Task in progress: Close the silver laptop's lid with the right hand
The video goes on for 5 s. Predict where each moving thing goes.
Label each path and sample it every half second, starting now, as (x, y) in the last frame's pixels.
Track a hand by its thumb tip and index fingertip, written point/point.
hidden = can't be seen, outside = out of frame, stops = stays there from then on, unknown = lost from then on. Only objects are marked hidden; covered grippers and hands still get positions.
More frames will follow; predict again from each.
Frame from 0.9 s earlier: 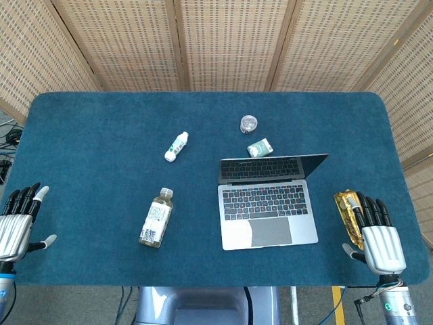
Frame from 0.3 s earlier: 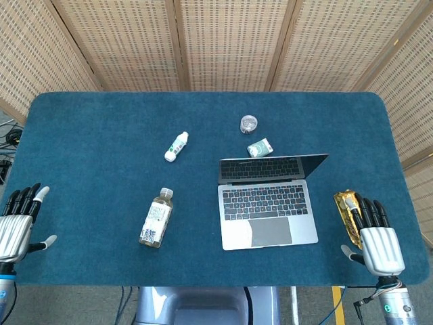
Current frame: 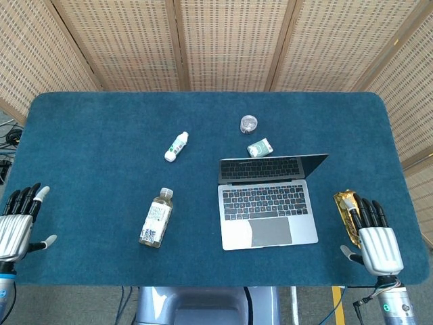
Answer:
silver laptop: (268, 201) (268, 201) (268, 201) (268, 201) (268, 201) (268, 201) (268, 201) (268, 203) (268, 209) (268, 213) (269, 214)
right robot hand: (342, 246)/(344, 200) (338, 243)/(341, 197) (330, 212)/(333, 168) (316, 187)/(307, 152) (297, 176)/(285, 144) (290, 173)/(278, 144) (287, 174)/(275, 152) (285, 176)/(275, 159) (283, 179)/(275, 168) (285, 185)/(277, 177) (291, 196)/(283, 189)

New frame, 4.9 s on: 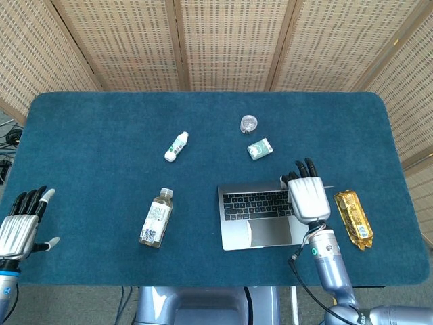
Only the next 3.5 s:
right robot hand: (289, 192)/(281, 184) (295, 207)/(288, 201) (290, 224)/(282, 217) (285, 238)/(277, 231) (281, 245)/(273, 241) (281, 240)/(275, 235) (300, 233)/(297, 207) (326, 242)/(324, 200)

